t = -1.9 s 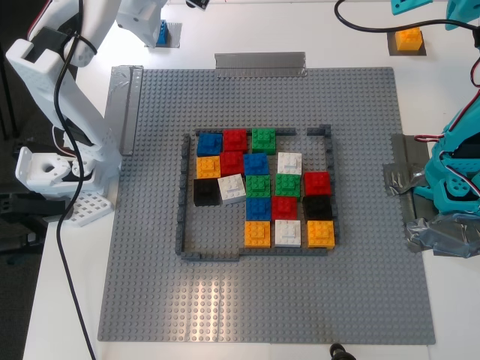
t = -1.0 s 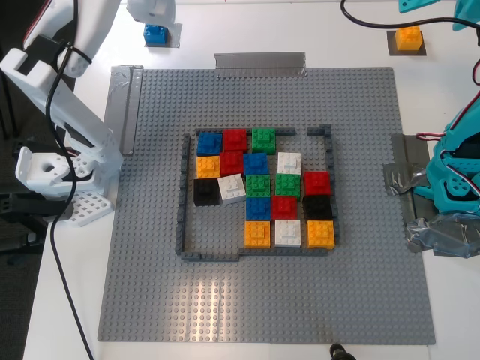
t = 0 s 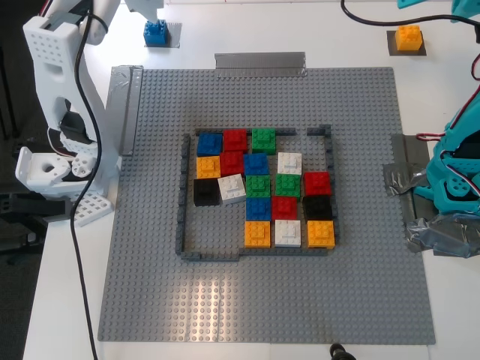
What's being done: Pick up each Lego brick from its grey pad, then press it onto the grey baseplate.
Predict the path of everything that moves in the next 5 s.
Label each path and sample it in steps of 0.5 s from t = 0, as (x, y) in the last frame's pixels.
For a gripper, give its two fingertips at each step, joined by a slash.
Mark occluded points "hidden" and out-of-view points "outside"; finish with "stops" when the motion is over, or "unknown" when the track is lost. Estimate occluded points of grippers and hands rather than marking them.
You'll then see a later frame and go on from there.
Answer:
blue Lego brick: (155, 34) (155, 34) (155, 34) (155, 34) (156, 34) (156, 33) (156, 32) (155, 25) (159, 10) (172, 25) (182, 48)
robot's left gripper: (453, 18)/(453, 18) (438, 23)/(437, 18) (410, 26)/(407, 12) (406, 28)/(403, 14) (409, 34)/(406, 20) (411, 36)/(409, 23) (413, 37)/(411, 24) (413, 35)/(411, 21) (411, 42)/(408, 29) stops
robot's right gripper: (155, 22)/(155, 22) (152, 30)/(155, 12) (156, 33)/(159, 16) (155, 33)/(158, 16) (154, 34)/(158, 19) (154, 33)/(156, 25) (154, 32)/(156, 25) (154, 29)/(155, 22) (156, 6)/outside (168, 24)/(171, 17) (175, 47)/(180, 40)

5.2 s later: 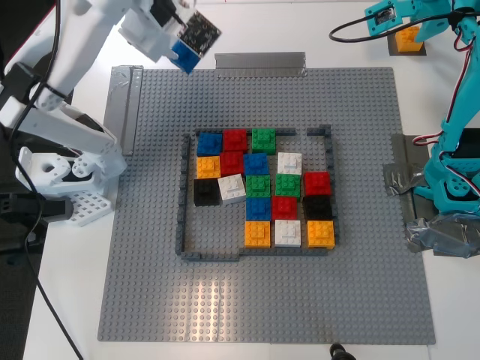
blue Lego brick: (185, 57) (195, 116) (205, 175) (216, 214) (228, 222) (231, 214) (232, 211) stops
orange Lego brick: (409, 40) (409, 40) (410, 41) (410, 44) (408, 49) (389, 46) (366, 56) (348, 67) (335, 80) (328, 109) (324, 127)
robot's left gripper: (413, 40)/(410, 26) (413, 39)/(410, 26) (412, 39)/(410, 26) (413, 39)/(412, 33) (412, 46)/(411, 40) (388, 46)/(384, 41) (371, 49)/(365, 46) (355, 56)/(348, 54) (343, 72)/(336, 71) (327, 103)/(320, 102) (334, 125)/(327, 124)
robot's right gripper: (179, 57)/(185, 51) (177, 120)/(185, 117) (185, 173)/(194, 172) (204, 216)/(213, 215) (220, 218)/(228, 218) (223, 213)/(231, 213) (224, 208)/(232, 208) (225, 208)/(238, 207) (220, 202)/(236, 201) (195, 160)/(196, 159) (185, 101)/(185, 100)

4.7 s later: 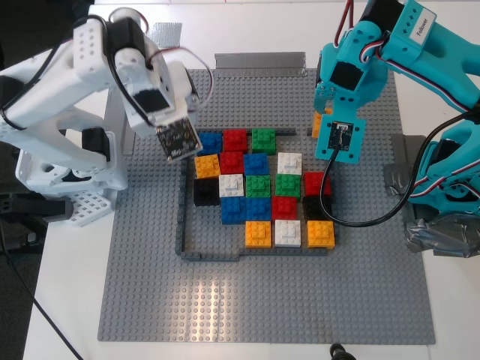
orange Lego brick: (326, 124) (322, 129) (317, 131) (314, 126) (310, 124) (301, 126) (295, 128) (292, 135) (290, 139) stops
robot's left gripper: (333, 117)/(325, 116) (328, 130)/(321, 129) (317, 128)/(310, 127) (316, 121)/(309, 120) (311, 119)/(304, 118) (305, 124)/(298, 123) (298, 124)/(291, 123) (295, 132)/(288, 132) (292, 132)/(285, 132) (292, 136)/(285, 135) (289, 135)/(282, 134)
robot's right gripper: (186, 138)/(186, 138) (184, 83)/(184, 83) (180, 41)/(180, 40) (167, 23)/(167, 22) (165, 24)/(165, 23) (167, 18)/(167, 17) (160, 27)/(161, 26) (153, 36)/(153, 36) stops

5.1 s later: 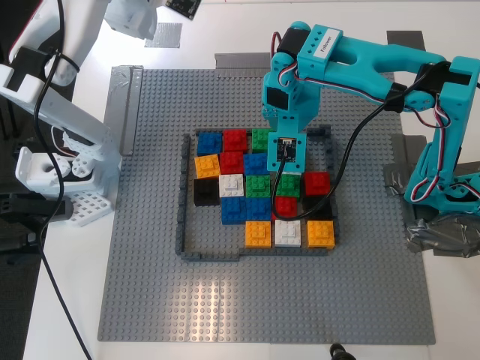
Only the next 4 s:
robot's left gripper: (289, 135)/(282, 134) (288, 135)/(281, 134) (290, 136)/(283, 135) (291, 136)/(282, 135) (291, 136)/(278, 135) (298, 107)/(285, 104) (388, 17)/(388, 17) (448, 27)/(448, 27) (448, 29)/(448, 29)
robot's right gripper: (153, 39)/(153, 39) (151, 41)/(151, 41) (151, 41)/(151, 41) (151, 41)/(151, 41) (150, 42)/(150, 42) (151, 43)/(151, 42) (159, 45)/(159, 45) stops

